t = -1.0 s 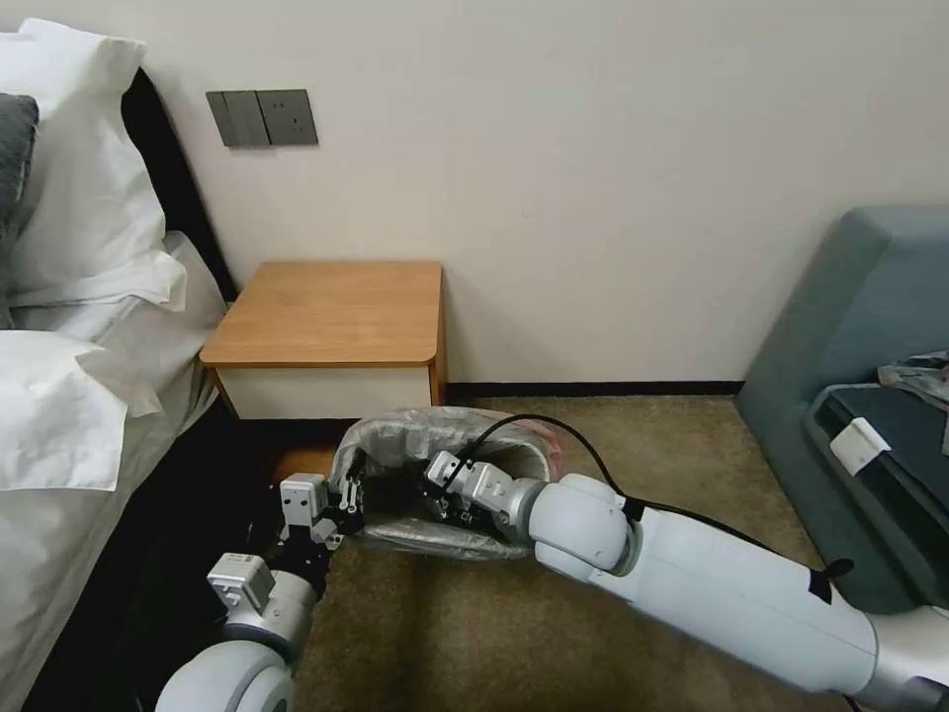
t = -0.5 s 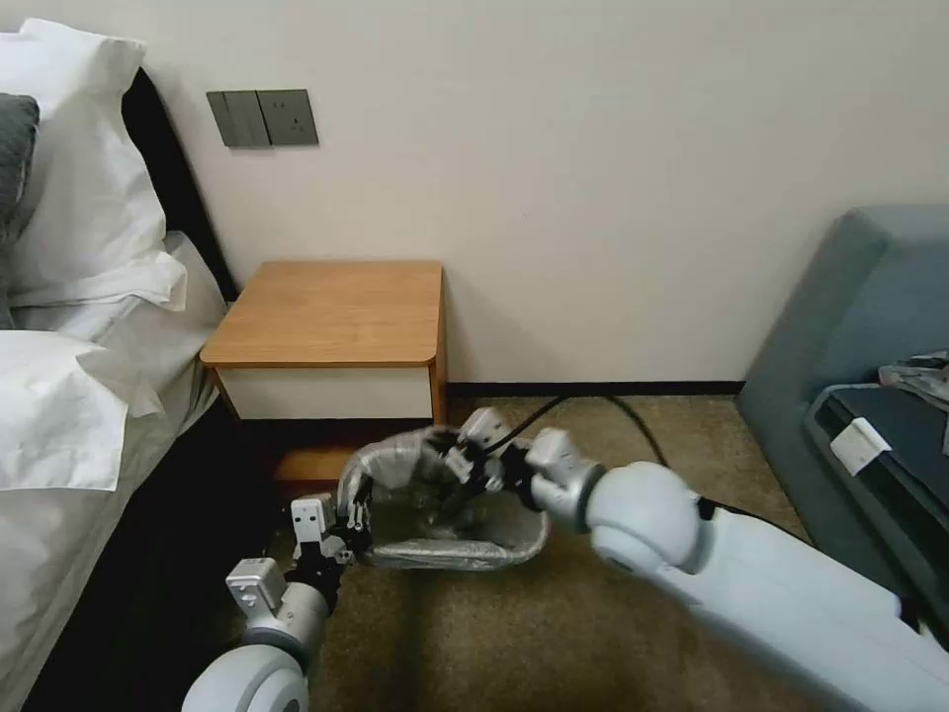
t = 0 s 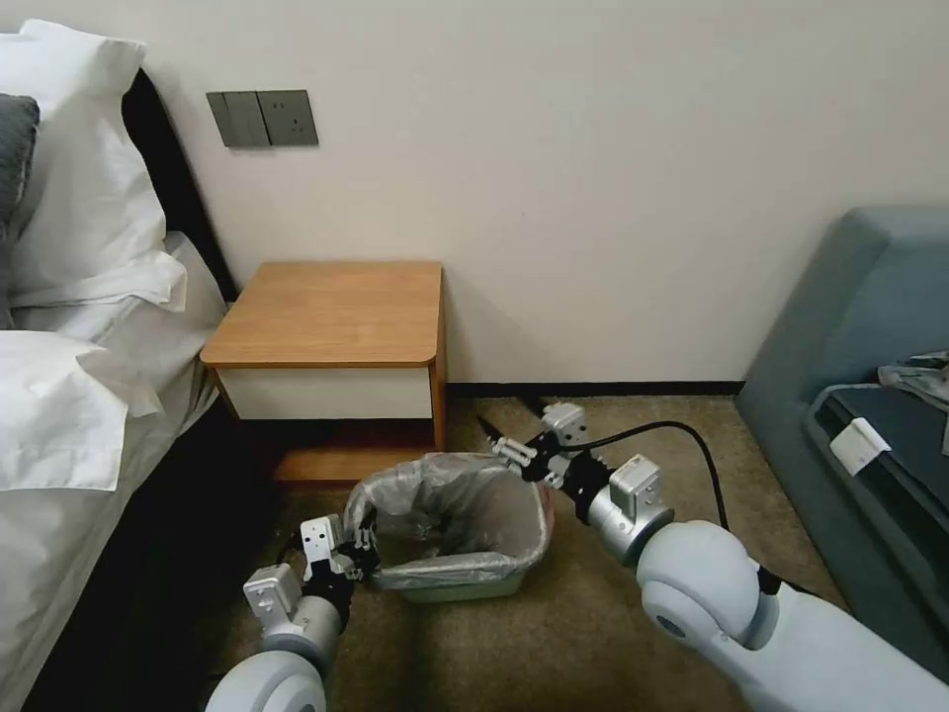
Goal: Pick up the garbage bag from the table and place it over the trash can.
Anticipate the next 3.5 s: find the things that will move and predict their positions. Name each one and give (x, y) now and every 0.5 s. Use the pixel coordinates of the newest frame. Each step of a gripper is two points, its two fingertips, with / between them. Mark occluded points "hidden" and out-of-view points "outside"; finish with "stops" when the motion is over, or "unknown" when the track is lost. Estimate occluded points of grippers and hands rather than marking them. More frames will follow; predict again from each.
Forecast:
green trash can with clear liner: (448, 527) (455, 552) (452, 562) (448, 569) stops
robot's left gripper: (370, 506)/(373, 505) (377, 528)/(380, 527) (378, 535)/(387, 533) (355, 540)/(400, 531) (323, 526)/(386, 512) (262, 479)/(342, 474) (221, 508)/(309, 497) (236, 531)/(323, 521)
robot's right gripper: (515, 398)/(480, 422) (583, 383)/(516, 409) (580, 395)/(514, 421) (581, 395)/(516, 420) (588, 404)/(522, 425) (660, 469)/(588, 481) (743, 516)/(659, 519) (753, 519)/(664, 520)

